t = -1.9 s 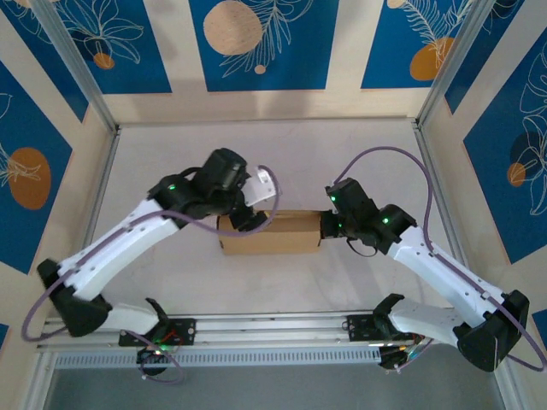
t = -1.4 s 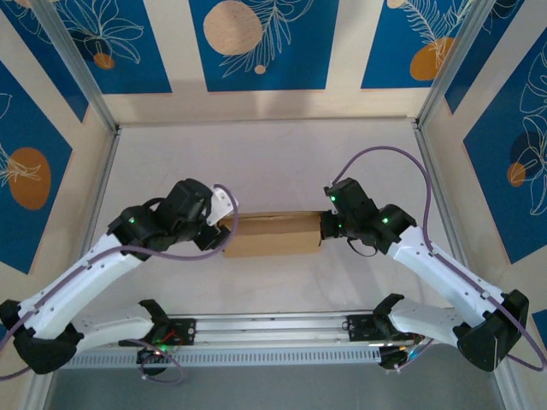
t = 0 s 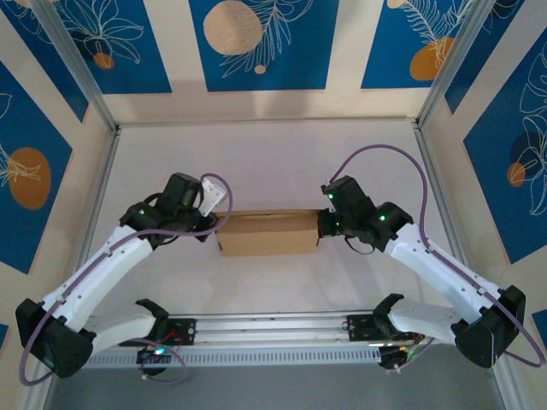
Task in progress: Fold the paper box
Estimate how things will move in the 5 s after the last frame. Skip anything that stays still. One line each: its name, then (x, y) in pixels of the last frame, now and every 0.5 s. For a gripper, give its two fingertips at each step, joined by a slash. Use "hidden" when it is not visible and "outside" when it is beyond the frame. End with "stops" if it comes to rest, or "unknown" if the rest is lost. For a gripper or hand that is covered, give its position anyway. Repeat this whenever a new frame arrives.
robot's right gripper: (322, 220)/(323, 219) (322, 219)/(322, 219) (322, 218)/(322, 218) (321, 218)/(322, 218) (320, 219)/(321, 219) (319, 218)/(320, 218) (320, 220)/(321, 220) (317, 217)/(327, 217) (317, 212)/(333, 216) (314, 210)/(331, 216) (313, 202)/(333, 216)

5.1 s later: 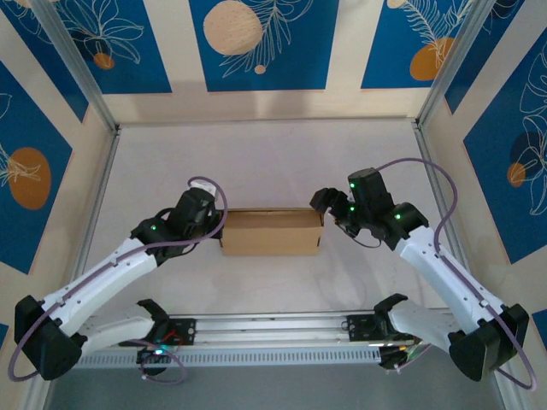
robot's left gripper: (218, 216)/(218, 216) (218, 216)/(219, 216) (207, 224)/(229, 226) (203, 214)/(224, 210) (211, 227)/(225, 220) (212, 229)/(225, 222) (212, 230)/(225, 223) (206, 225)/(217, 220) (212, 225)/(219, 222) (219, 219)/(219, 219) (219, 216)/(219, 216)
robot's right gripper: (314, 203)/(334, 219) (312, 211)/(329, 223) (312, 213)/(329, 224) (313, 214)/(328, 223) (313, 217)/(328, 226) (322, 208)/(337, 217) (321, 214)/(331, 220) (321, 213)/(329, 217) (321, 214)/(328, 217) (321, 214)/(325, 216) (322, 213)/(324, 214)

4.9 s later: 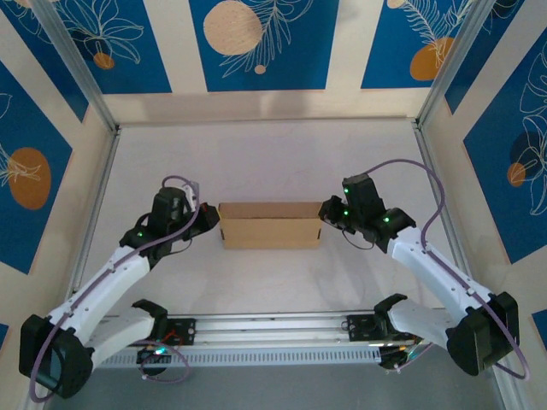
brown cardboard box: (271, 225) (272, 236) (273, 238) (273, 234) (271, 221) (270, 208) stops
robot's left gripper: (220, 215)/(220, 215) (219, 241)/(219, 241) (205, 260)/(218, 257) (213, 237)/(229, 233) (228, 222)/(235, 220) (227, 203)/(237, 200) (189, 158)/(219, 153) (151, 210)/(183, 210) (164, 208)/(193, 210) (165, 191)/(194, 194) (165, 191)/(195, 194)
robot's right gripper: (322, 211)/(324, 213) (326, 236)/(326, 236) (327, 253)/(339, 255) (313, 240)/(327, 244) (308, 232)/(317, 235) (305, 209)/(317, 214) (315, 168)/(343, 172) (338, 201)/(368, 197) (358, 199)/(386, 202) (344, 187)/(371, 186) (344, 187)/(370, 186)

